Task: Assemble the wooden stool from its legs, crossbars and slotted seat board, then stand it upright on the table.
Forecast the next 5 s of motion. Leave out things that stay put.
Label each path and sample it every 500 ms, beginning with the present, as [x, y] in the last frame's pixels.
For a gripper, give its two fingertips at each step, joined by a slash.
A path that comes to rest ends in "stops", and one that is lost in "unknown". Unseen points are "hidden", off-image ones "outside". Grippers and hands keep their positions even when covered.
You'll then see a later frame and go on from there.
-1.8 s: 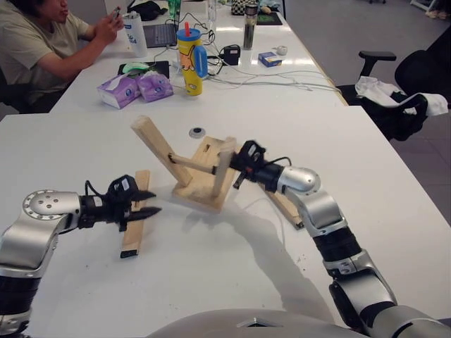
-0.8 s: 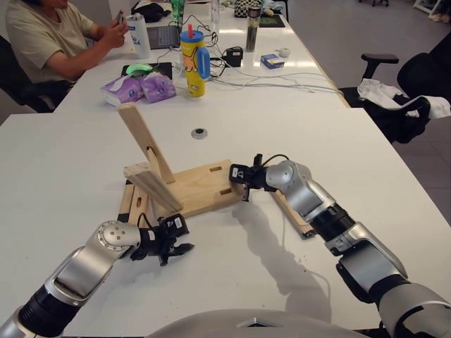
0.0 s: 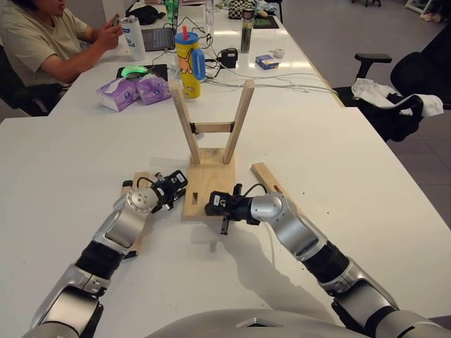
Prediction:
short wooden crossbar with black ends: [124, 203] [127, 200] [126, 200] [126, 200] [124, 189] [186, 140] [228, 137] [227, 137] [281, 163] [292, 173] [288, 172]
left gripper: [179, 178]/[186, 190] [108, 175]/[126, 173] [118, 191]/[132, 193] [121, 200]/[133, 199] [118, 191]/[130, 189] [181, 139]/[192, 147] [225, 132]/[234, 143] [222, 133]/[231, 144] [191, 123]/[217, 135] [194, 132]/[218, 142] [193, 131]/[216, 142]
right gripper: [205, 211]/[209, 204] [215, 182]/[226, 180] [218, 180]/[226, 173] [219, 181]/[227, 176] [227, 160]/[236, 156] [228, 120]/[238, 120] [234, 111]/[250, 111] [239, 112]/[248, 110] [289, 140]/[297, 136] [297, 151]/[304, 147] [293, 151]/[301, 147]

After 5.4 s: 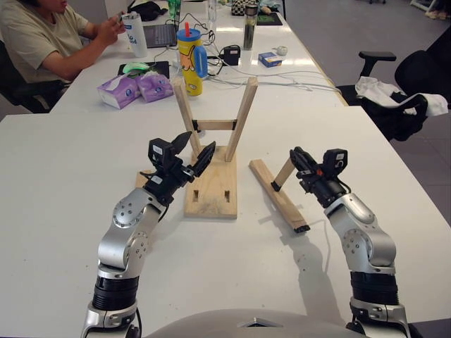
left gripper: [192, 131]/[215, 142] [193, 132]/[216, 142] [193, 132]/[216, 142] [194, 133]/[217, 143] [197, 136]/[221, 146] [198, 134]/[221, 144] [195, 129]/[218, 139] [193, 129]/[216, 137] [191, 128]/[214, 135] [188, 128]/[212, 135] [184, 127]/[208, 134]
right gripper: [290, 151]/[297, 146] [289, 148]/[296, 144] [289, 149]/[296, 146] [289, 153]/[296, 149] [285, 156]/[292, 152] [288, 120]/[299, 116] [287, 83]/[300, 80] [282, 96]/[295, 93] [277, 109]/[290, 106] [277, 92]/[292, 88] [289, 124]/[304, 121]

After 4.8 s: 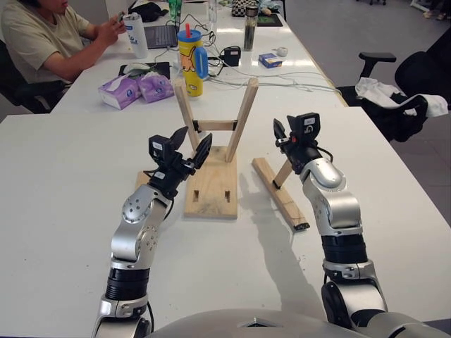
short wooden crossbar with black ends: [285, 171] [285, 170] [289, 167] [293, 163] [297, 160] [303, 145] [301, 129] [288, 117] [275, 105] [266, 105] [235, 108]
slotted wooden leg: [280, 194] [280, 193] [282, 190] [286, 185] [289, 181] [290, 165] [281, 151] [257, 144] [232, 136] [222, 138] [196, 139]
left gripper: [188, 126]/[211, 134] [178, 128]/[203, 134] [187, 143]/[208, 154] [200, 160]/[216, 178] [214, 177]/[225, 202] [216, 188]/[223, 212] [216, 181]/[219, 200] [216, 150]/[216, 158] [216, 119]/[213, 117] [214, 115]/[212, 111] [185, 123]/[188, 120]
right gripper: [274, 118]/[288, 115] [311, 133]/[329, 129] [310, 151]/[329, 147] [300, 169]/[318, 165] [290, 187]/[307, 184] [286, 177]/[304, 174] [280, 166]/[297, 163] [265, 165]/[279, 159] [250, 165]/[261, 155] [244, 168]/[253, 157] [243, 177]/[250, 166]

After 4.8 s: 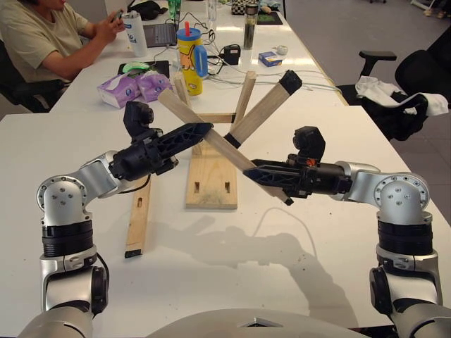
short wooden crossbar with black ends: [262, 110] [193, 105] [195, 111] [197, 117] [202, 126] [217, 141] [224, 152] [222, 156] [220, 160] stops
slotted wooden leg: [221, 144] [159, 131] [162, 132] [165, 134] [171, 140] [184, 148] [190, 154] [187, 157] stops
left gripper: [210, 127]/[213, 125] [148, 116]/[151, 113] [154, 117]/[158, 118] [159, 119]/[165, 124] [166, 125]/[172, 133] [184, 133]/[191, 146] [188, 144]/[194, 160] [160, 166]/[178, 177] [132, 187]/[162, 193] [131, 204]/[156, 206] [130, 221]/[149, 220]
right gripper: [242, 172]/[252, 161] [243, 186]/[249, 175] [237, 199]/[244, 182] [235, 206]/[244, 185] [243, 192]/[252, 174] [224, 185]/[235, 174] [219, 201]/[230, 190] [214, 205]/[226, 194] [210, 209]/[222, 198] [222, 197]/[234, 188] [234, 185]/[245, 178]

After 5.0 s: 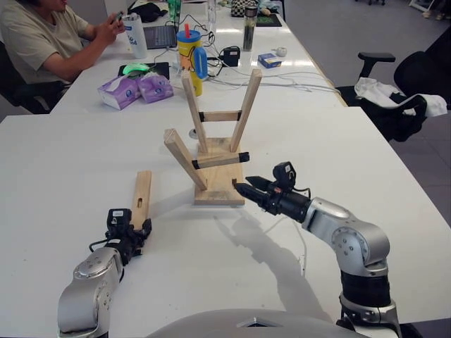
slotted wooden leg: [185, 159] [185, 159] [185, 159] [185, 159] [185, 159] [185, 159] [185, 159] [185, 159] [183, 157] [179, 155] [176, 157]
slotted wooden leg: [140, 213] [128, 149] [194, 128] [263, 126] [261, 151] [268, 153] [284, 140] [267, 146] [259, 146] [253, 147] [247, 149]
left gripper: [130, 221]/[149, 220] [117, 161]/[137, 159] [173, 145]/[193, 150] [232, 147]/[250, 158] [232, 166]/[244, 180] [236, 173]/[244, 189] [229, 200]/[244, 221] [224, 203]/[237, 226] [223, 202]/[235, 224] stops
right gripper: [234, 185]/[245, 178] [270, 151]/[285, 148] [283, 118]/[285, 129] [288, 98]/[276, 118] [281, 122]/[269, 122] [282, 127]/[277, 125] [291, 123]/[293, 117] [271, 134]/[274, 125] [260, 141]/[261, 127] [253, 145]/[252, 130] [247, 149]/[245, 132]

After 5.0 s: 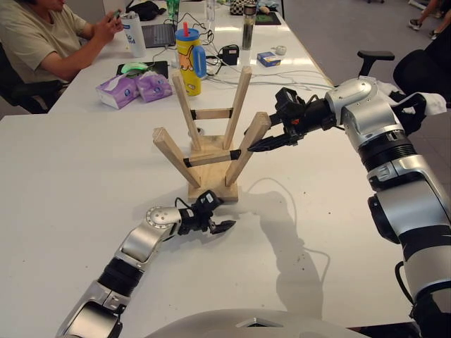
wooden seat board with attached leg frame: [213, 144] [206, 142] [204, 143] [203, 143] [202, 144] [203, 143] [204, 143] [213, 141] [224, 139] stops
short wooden crossbar with black ends: [212, 158] [203, 155] [201, 155] [198, 156] [196, 156] [197, 156] [197, 156] [200, 154] [203, 148] stops
slotted wooden leg: [176, 157] [166, 152] [164, 152] [162, 152] [159, 152] [161, 151] [161, 150] [166, 146] [172, 138] [172, 137] [172, 134]
slotted wooden leg: [247, 149] [237, 146] [235, 147] [233, 148] [230, 149] [232, 149] [232, 149] [234, 147] stops
left gripper: [223, 201]/[236, 222] [221, 199]/[237, 218] [210, 191]/[228, 209] [199, 183]/[218, 201] [187, 175]/[209, 192] [192, 185]/[212, 199] [192, 186]/[212, 200] [193, 183]/[213, 198] [192, 180]/[212, 193] stops
right gripper: [247, 149]/[245, 132] [235, 146]/[235, 130] [233, 146]/[232, 131] [230, 147]/[230, 132] [227, 148]/[228, 132] [240, 165]/[243, 154] outside [206, 74]/[214, 70] outside [215, 77]/[223, 73] outside

